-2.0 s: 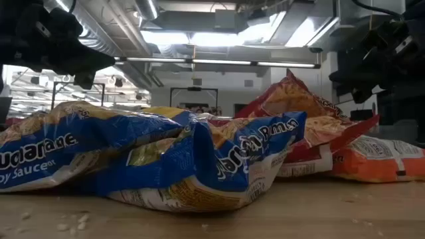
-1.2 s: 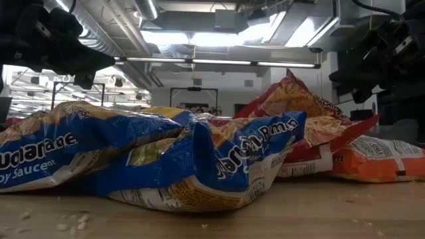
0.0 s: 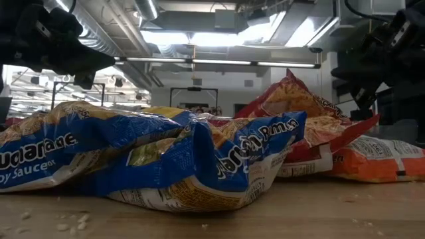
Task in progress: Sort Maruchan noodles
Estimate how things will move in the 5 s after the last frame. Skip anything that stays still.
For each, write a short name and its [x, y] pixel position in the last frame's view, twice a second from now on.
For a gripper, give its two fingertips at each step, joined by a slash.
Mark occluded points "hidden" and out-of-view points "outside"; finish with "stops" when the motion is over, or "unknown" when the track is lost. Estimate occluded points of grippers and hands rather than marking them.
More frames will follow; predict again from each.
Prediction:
red ramen packet: [291, 106] [291, 106] [291, 106] [291, 106] [291, 106] [291, 106] [289, 108] [286, 110] [290, 99] [311, 77] [347, 88]
orange chicken ramen packet: [375, 159] [375, 159] [375, 159] [375, 159] [375, 159] [375, 159] [375, 158] [377, 158] [382, 160] stops
blue soy sauce ramen packet: [198, 163] [198, 163] [198, 163] [198, 163] [198, 163] [198, 163] [198, 163] [196, 164] [189, 165] [183, 166] [183, 166]
blue soy sauce ramen packet: [73, 145] [73, 145] [73, 145] [73, 145] [73, 145] [73, 145] [73, 145] [69, 145] [58, 145] [49, 145] [49, 145]
robot's left gripper: [115, 63]/[115, 63] [117, 22]/[117, 22] [114, 10]/[114, 10] outside outside outside outside outside outside outside outside
robot's right gripper: [332, 74]/[332, 74] [326, 65]/[326, 65] [323, 40]/[323, 42] outside [277, 2]/[275, 20] [309, 52]/[289, 70] [309, 109]/[288, 112] [291, 128]/[284, 123] [291, 108]/[288, 108] [313, 71]/[311, 69] [354, 100]/[355, 96]

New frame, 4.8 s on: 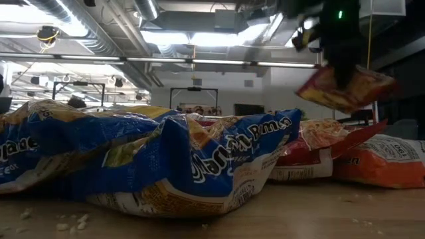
red ramen packet: [315, 149] [315, 149] [315, 149] [315, 149] [315, 149] [317, 150] [325, 157] [331, 146] [321, 97] [325, 91] [353, 99]
blue soy sauce ramen packet: [183, 166] [183, 166] [183, 166] [183, 166] [183, 166] [180, 166] [172, 167] [159, 168] [139, 170] stops
blue soy sauce ramen packet: [49, 145] [49, 145] [49, 145] [49, 145] [49, 145] [46, 145] [36, 144] [23, 143] [10, 142] stops
robot's right gripper: [343, 91]/[343, 87] [353, 121]/[358, 116] [342, 123]/[350, 114] [287, 73]/[300, 88] [289, 97]/[309, 122] [279, 117]/[301, 147] [292, 143]/[308, 168] [314, 144]/[316, 151] [310, 85]/[310, 86] [338, 84]/[338, 84] [377, 86]/[377, 86]

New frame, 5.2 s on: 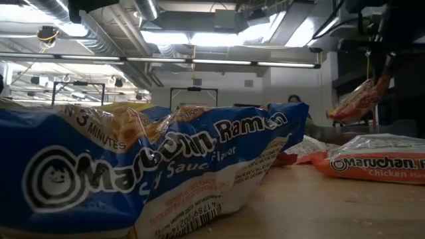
red ramen packet: [360, 101] [363, 116] [364, 127] [363, 132] stops
robot's left gripper: [120, 0]/outside [120, 1]/outside [120, 1]/outside [120, 2]/outside [120, 5]/outside [120, 6]/outside [120, 7]/outside [120, 7]/outside stops
robot's right gripper: [375, 88]/[376, 88] [364, 93]/[381, 93] [373, 100]/[390, 99] [369, 114]/[385, 109] [325, 127]/[339, 125] [319, 113]/[332, 114] [315, 126]/[334, 124] [317, 124]/[338, 123] [324, 106]/[342, 101] [346, 126]/[361, 117] [359, 135]/[368, 128]

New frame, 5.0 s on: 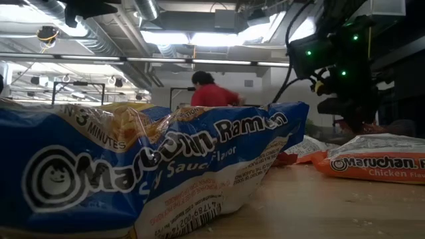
red ramen packet: [361, 132] [355, 128] [348, 129] [344, 131] [342, 132] stops
orange chicken ramen packet: [380, 159] [380, 159] [380, 159] [380, 159] [380, 159] [380, 159] [380, 159] [380, 159] [380, 158] [380, 158] [375, 149]
robot's right gripper: [359, 135]/[368, 128] [351, 126]/[351, 126] [320, 117]/[320, 117] [325, 113]/[331, 111] [364, 114]/[370, 110] [382, 136]/[388, 130] [369, 125]/[376, 117] [339, 111]/[346, 108] [356, 87]/[367, 96] [376, 132]/[394, 152] [385, 154]/[398, 177]

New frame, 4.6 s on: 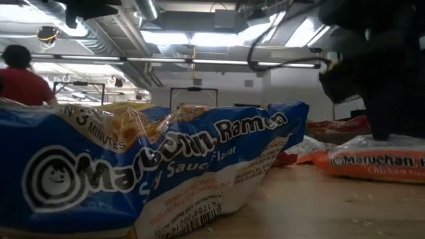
orange chicken ramen packet: [380, 158] [373, 147] [367, 135] [308, 117] [237, 96] [236, 116] hidden hidden hidden hidden hidden
orange chicken ramen packet: [310, 150] [310, 150] [310, 150] [310, 150] [310, 150] [310, 150] [310, 150] [310, 150] [310, 150] [308, 149] [293, 142]
robot's right gripper: [379, 147]/[397, 166] [385, 156]/[395, 174] [362, 139]/[363, 141] [253, 69]/[253, 69] [236, 89]/[236, 89] [233, 106]/[234, 106] [228, 97]/[236, 104] [289, 103]/[295, 106] [296, 133]/[323, 134] [298, 152]/[329, 154] [289, 153]/[304, 157]

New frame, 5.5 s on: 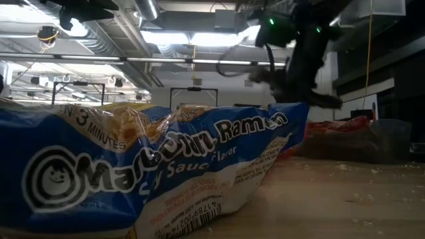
orange chicken ramen packet: [278, 135] [241, 77] [212, 98] hidden hidden hidden hidden hidden hidden hidden hidden
orange chicken ramen packet: [260, 150] [260, 150] [260, 150] [260, 150] [260, 150] [260, 150] [260, 150] [260, 150] [262, 149] [258, 131] [254, 112]
robot's right gripper: [278, 131]/[279, 132] [240, 73]/[241, 73] [212, 93]/[213, 93] [205, 112]/[205, 112] [201, 108]/[208, 116] [202, 98]/[210, 109] [245, 90]/[256, 98] [243, 117]/[266, 128] [238, 146]/[259, 162] [243, 152]/[245, 153] [239, 112]/[239, 112]

